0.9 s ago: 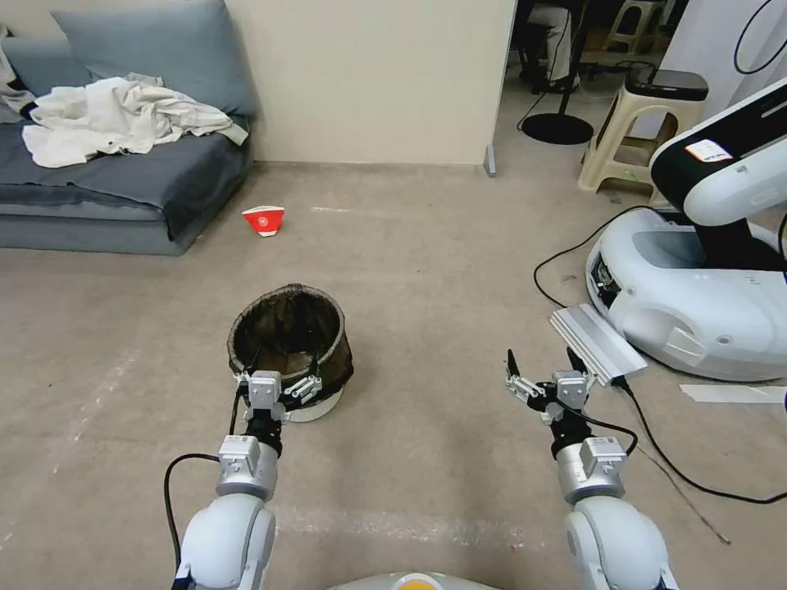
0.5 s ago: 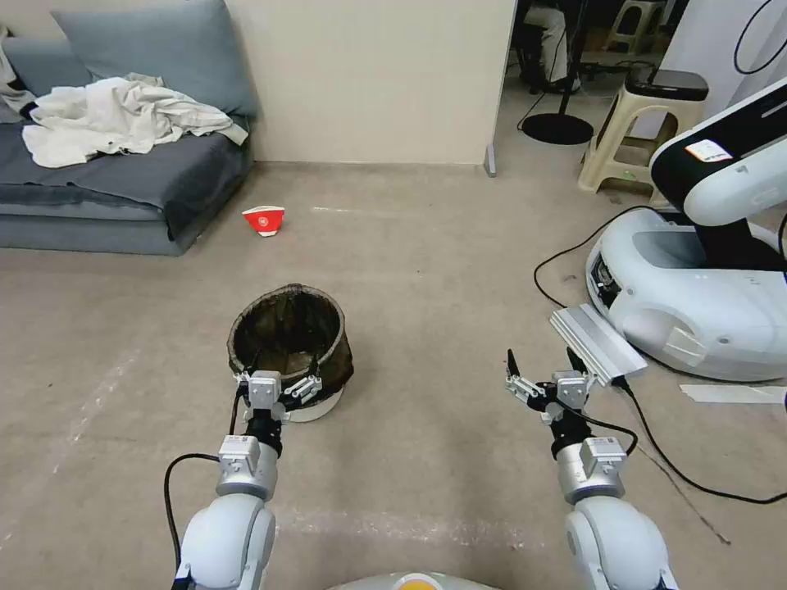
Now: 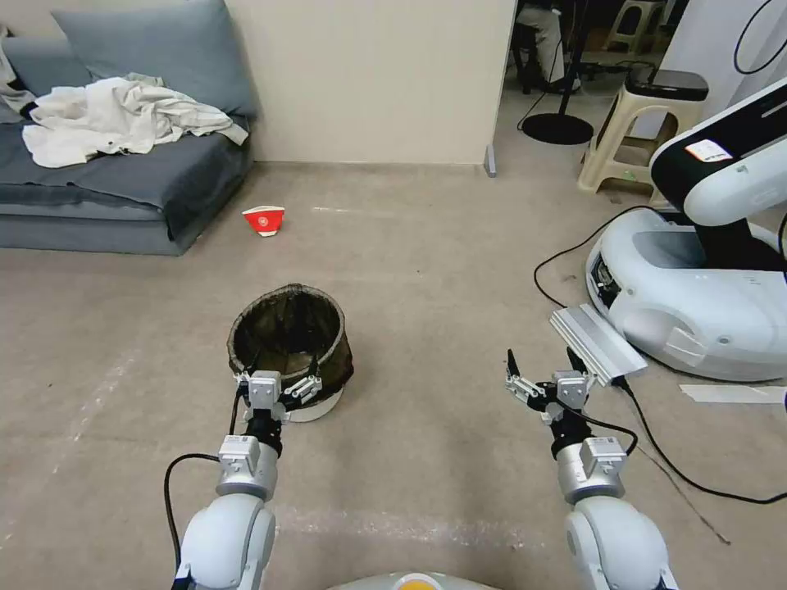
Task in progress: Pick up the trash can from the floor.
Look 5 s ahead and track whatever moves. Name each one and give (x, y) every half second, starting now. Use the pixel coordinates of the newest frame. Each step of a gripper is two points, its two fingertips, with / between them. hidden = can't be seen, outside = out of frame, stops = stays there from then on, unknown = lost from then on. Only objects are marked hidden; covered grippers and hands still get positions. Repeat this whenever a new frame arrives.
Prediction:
trash can with black liner: (291, 352) (291, 352) (291, 352) (297, 350) (324, 344) (379, 338) (394, 352) (394, 373) (392, 391) stops
robot's left gripper: (261, 348)/(318, 351) (227, 357)/(289, 358) (146, 360)/(225, 361) (167, 366)/(242, 367) (167, 366)/(242, 368) (163, 368)/(239, 369) (161, 366)/(237, 368) (163, 365)/(238, 367) (174, 354)/(245, 356) (245, 332)/(304, 335) (293, 356)/(347, 355)
robot's right gripper: (567, 345)/(509, 347) (589, 360)/(528, 358) (624, 372)/(556, 364) (616, 369)/(549, 362) (616, 369)/(549, 362) (617, 369)/(551, 362) (615, 370)/(549, 363) (612, 372)/(546, 366) (604, 369)/(540, 364) (595, 374)/(533, 371) (600, 386)/(538, 384)

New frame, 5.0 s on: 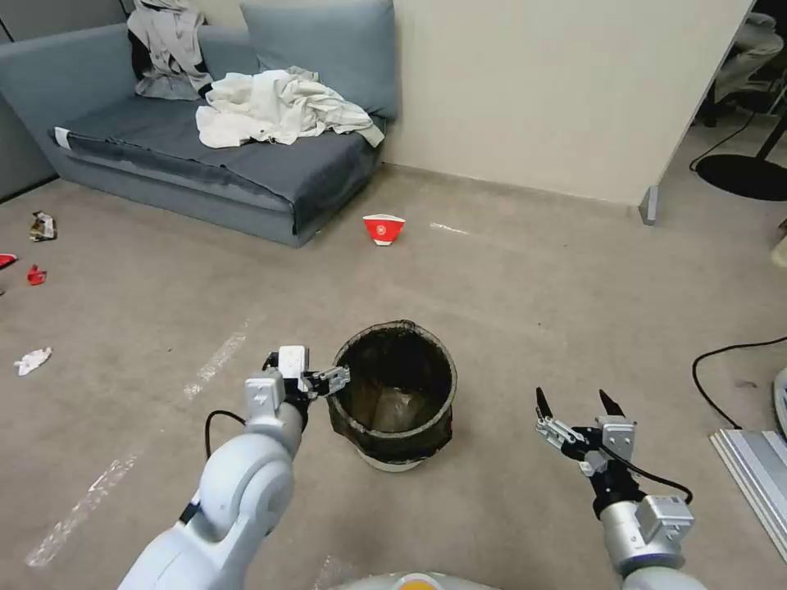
trash can with black liner: (392, 395) (392, 395) (392, 395) (392, 395) (397, 394) (400, 380) (389, 354) (347, 363) (328, 367) stops
robot's left gripper: (293, 356)/(347, 355) (303, 365)/(352, 363) (321, 372)/(369, 369) (329, 374)/(369, 370) (343, 373)/(358, 371) (347, 364)/(347, 364) (335, 341)/(335, 341) (288, 355)/(289, 355) (261, 366)/(261, 366) stops

